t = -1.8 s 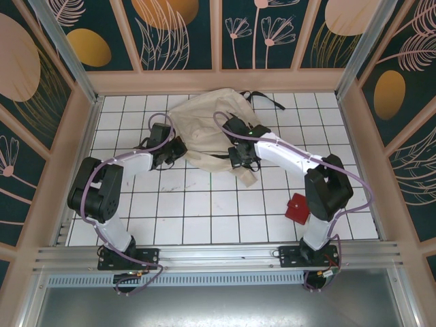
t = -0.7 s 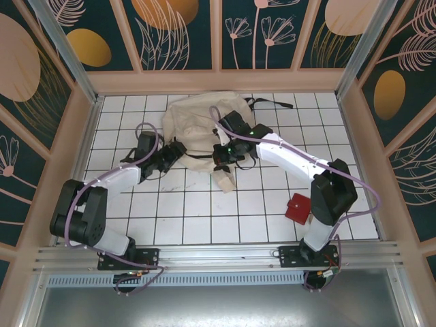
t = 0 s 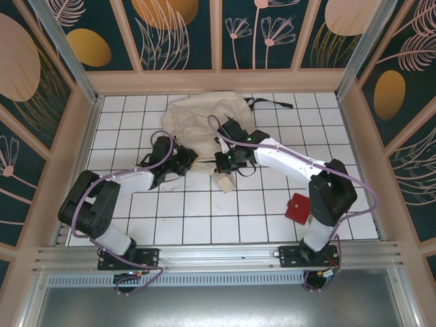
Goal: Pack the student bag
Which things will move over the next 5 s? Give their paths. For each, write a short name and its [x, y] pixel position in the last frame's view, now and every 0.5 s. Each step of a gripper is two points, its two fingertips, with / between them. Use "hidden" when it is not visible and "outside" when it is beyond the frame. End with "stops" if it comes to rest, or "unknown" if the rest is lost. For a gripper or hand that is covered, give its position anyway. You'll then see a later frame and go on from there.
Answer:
beige canvas backpack: [208, 134] [208, 134] [204, 134] [201, 136] [195, 138] stops
robot's left gripper: [196, 157]/[197, 156] [195, 158]/[195, 157] [178, 155]/[178, 155] [168, 157]/[170, 155] [151, 165]/[160, 153] [170, 170]/[175, 159] [176, 168]/[176, 167] [176, 171]/[176, 171] [175, 171]/[175, 171] [168, 171]/[177, 159] [160, 153]/[176, 142]
robot's right gripper: [220, 168]/[220, 168] [243, 165]/[243, 165] [246, 153]/[246, 153] [235, 153]/[235, 153] [199, 164]/[199, 164] [189, 165]/[189, 165] [198, 173]/[198, 173] [216, 168]/[216, 168] [228, 157]/[228, 157] [239, 154]/[241, 154] [226, 156]/[237, 161]

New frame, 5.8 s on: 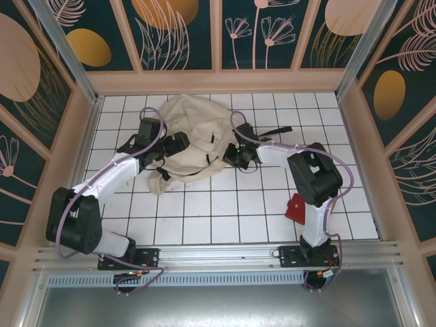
beige canvas backpack: [193, 141] [214, 159] [215, 159] [215, 159] [215, 159] [215, 159] [215, 159] [215, 159] [215, 158] [214, 155] [214, 152]
robot's left gripper: [169, 149]/[185, 141] [205, 139]/[219, 137] [235, 146]/[242, 145] [237, 153]/[241, 153] [239, 155]/[241, 155] [238, 154]/[238, 154] [236, 153]/[236, 153] [226, 145]/[226, 145] [197, 129]/[197, 129] [186, 133]/[186, 133] [173, 136]/[190, 134]
robot's right gripper: [226, 161]/[226, 161] [251, 176]/[256, 178] [258, 155]/[266, 162] [256, 157]/[263, 164] [255, 159]/[262, 164] [251, 152]/[258, 158] [242, 155]/[247, 160] [245, 159]/[245, 159] [249, 158]/[250, 158] [244, 136]/[244, 136] [251, 129]/[262, 134]

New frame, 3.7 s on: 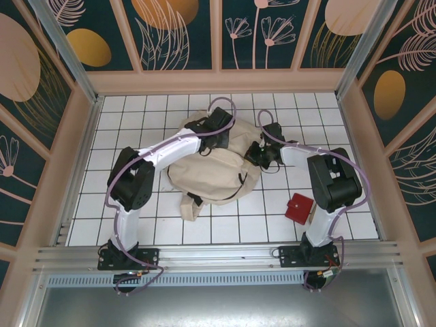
red wallet: [299, 208] [299, 208] [299, 208] [299, 208] [299, 208] [279, 199] [268, 192] [268, 192] [269, 177] [262, 161] [245, 147]
robot's left gripper: [217, 138]/[217, 138] [191, 130]/[192, 130] [185, 137]/[185, 137] [163, 129]/[185, 124] [161, 131]/[184, 125] [169, 131]/[191, 126] [197, 145]/[217, 143] [209, 147]/[228, 144] [211, 147]/[230, 143] [219, 148]/[235, 142] [231, 149]/[239, 142]
robot's right gripper: [246, 159]/[247, 159] [250, 155]/[250, 155] [238, 134]/[245, 137] [269, 136]/[283, 142] [295, 184]/[309, 198] [273, 184]/[285, 197] [271, 174]/[285, 183] [274, 189]/[282, 193] [276, 187]/[276, 187] [274, 151]/[274, 151] [254, 145]/[254, 145]

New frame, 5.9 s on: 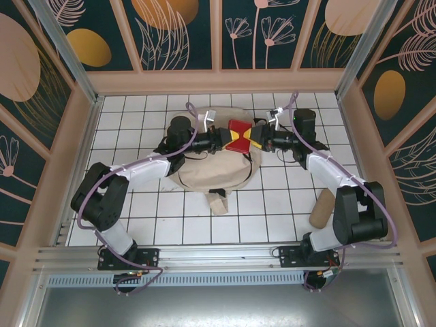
beige canvas backpack: [214, 151] [214, 151] [214, 151] [215, 154] [215, 162] stops
red wallet: [238, 136] [240, 127] [230, 136] [220, 147] [228, 161] [234, 167] [234, 168] [235, 169] [237, 170] [231, 170] [227, 165]
robot's left gripper: [237, 137]/[237, 137] [228, 128]/[233, 120] [196, 122]/[207, 120] [196, 151]/[200, 150] [200, 158]/[204, 157] [203, 145]/[214, 142] [210, 154]/[222, 149] [207, 151]/[215, 147] [210, 145]/[210, 145] [212, 141]/[213, 140] [213, 140]/[213, 139]
robot's right gripper: [244, 135]/[247, 139] [244, 128]/[245, 128] [235, 136]/[235, 137] [225, 147]/[225, 148] [232, 162]/[233, 162] [237, 167]/[238, 167] [238, 169]/[239, 169] [239, 169]/[239, 170] [241, 170]/[241, 171] [235, 170]/[236, 170] [230, 164]/[231, 165]

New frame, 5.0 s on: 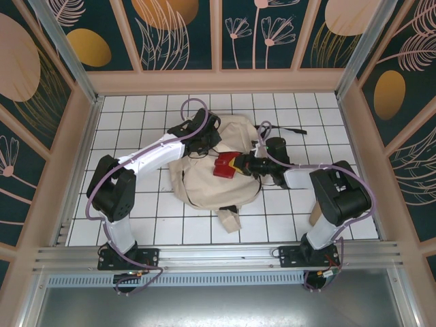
red wallet: [227, 165] [225, 155] [223, 156] [221, 156] [219, 154] [218, 148] [217, 144] [215, 143] [214, 140] stops
robot's right gripper: [230, 164]/[231, 164] [230, 152]/[230, 153] [225, 147]/[228, 153] [224, 160]/[228, 166] [224, 156]/[224, 157] [226, 147]/[226, 148] [220, 140]/[222, 147] [224, 147]/[225, 151] [219, 147]/[219, 148] [216, 142]/[217, 146] [248, 149]/[257, 156]

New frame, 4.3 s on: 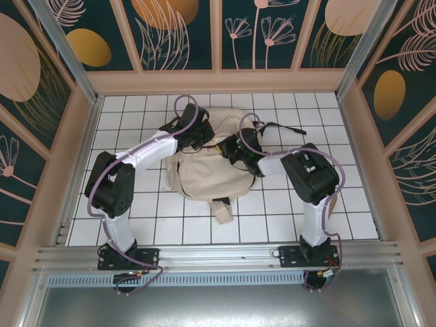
tan glasses case: [323, 208] [323, 208] [323, 208] [316, 206] [304, 201] [294, 197] [292, 194] [270, 174] [247, 157] [239, 153] [237, 147]
robot's left gripper: [210, 135]/[210, 135] [207, 135]/[207, 135] [206, 135]/[207, 135] [205, 135]/[205, 135] [205, 135]/[205, 135] [205, 135]/[205, 134] [201, 139]/[206, 135] [197, 139]/[213, 132] [223, 165]/[236, 162] [229, 162]/[238, 160] [231, 157]/[235, 155]
robot's right gripper: [216, 143]/[217, 145] [224, 153]/[230, 159] [297, 155]/[313, 170] [331, 181]/[343, 203] [311, 183]/[321, 205] [288, 184]/[302, 202] [293, 189]/[301, 201] [272, 163]/[282, 173] [241, 146]/[252, 155] [234, 144]/[243, 154] [232, 141]/[243, 152]

